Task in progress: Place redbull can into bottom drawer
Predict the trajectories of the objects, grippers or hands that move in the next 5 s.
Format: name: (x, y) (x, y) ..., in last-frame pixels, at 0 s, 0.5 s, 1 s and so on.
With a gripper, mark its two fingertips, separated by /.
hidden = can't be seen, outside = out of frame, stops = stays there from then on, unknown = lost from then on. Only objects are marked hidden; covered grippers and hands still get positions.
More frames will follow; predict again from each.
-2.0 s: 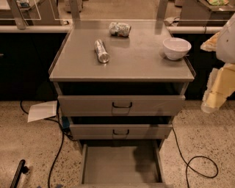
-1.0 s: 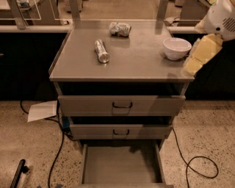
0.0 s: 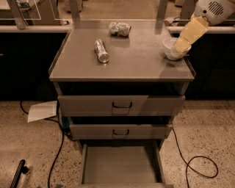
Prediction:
yellow-fingered robot gripper: (174, 55)/(192, 20) (170, 53)/(190, 20) (153, 45)/(176, 18) (130, 40)/(155, 21) (120, 39)/(146, 21) (119, 38)/(146, 23) (112, 36)/(142, 27) (101, 37)/(130, 28) (92, 39)/(120, 30) (87, 45)/(116, 36) (85, 50)/(115, 40)

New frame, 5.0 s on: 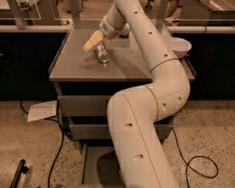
silver Red Bull can: (102, 51) (102, 51) (102, 51) (104, 48) (104, 48) (103, 49) (103, 49) (107, 50) (114, 47) (128, 27) (141, 15)
yellow-fingered robot gripper: (85, 50)/(115, 40) (86, 53)/(115, 43) (88, 58)/(114, 47) (95, 56)/(111, 47) (100, 54)/(109, 47) (100, 55)/(109, 47) (99, 55)/(108, 47) (103, 56)/(112, 48) (109, 53)/(119, 46) (122, 33)/(132, 25) (132, 21)/(142, 12)

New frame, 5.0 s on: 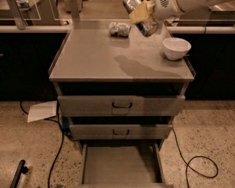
silver Red Bull can: (141, 15) (141, 15) (144, 14) (154, 25) (162, 63) (158, 72) (155, 82) (150, 112) (147, 138) (142, 152) (140, 158)
yellow-fingered robot gripper: (132, 21)/(142, 12) (132, 21)/(142, 12) (133, 19)/(145, 10) (141, 31)/(156, 24) (150, 68)/(165, 65) (147, 76)/(161, 75) (143, 85)/(157, 86) (140, 111)/(153, 116) (138, 136)/(149, 142) (134, 149)/(143, 157) (132, 155)/(141, 163)

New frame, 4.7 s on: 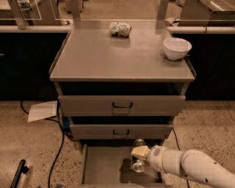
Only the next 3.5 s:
silver Red Bull can: (139, 156) (140, 159) (143, 165) (146, 171) (144, 172) (141, 171) (140, 170) (140, 170)
yellow-fingered robot gripper: (131, 153)/(140, 161) (133, 156)/(141, 164) (137, 161)/(144, 171) (140, 166)/(146, 177) (140, 166)/(144, 178) (138, 165)/(141, 177) stops

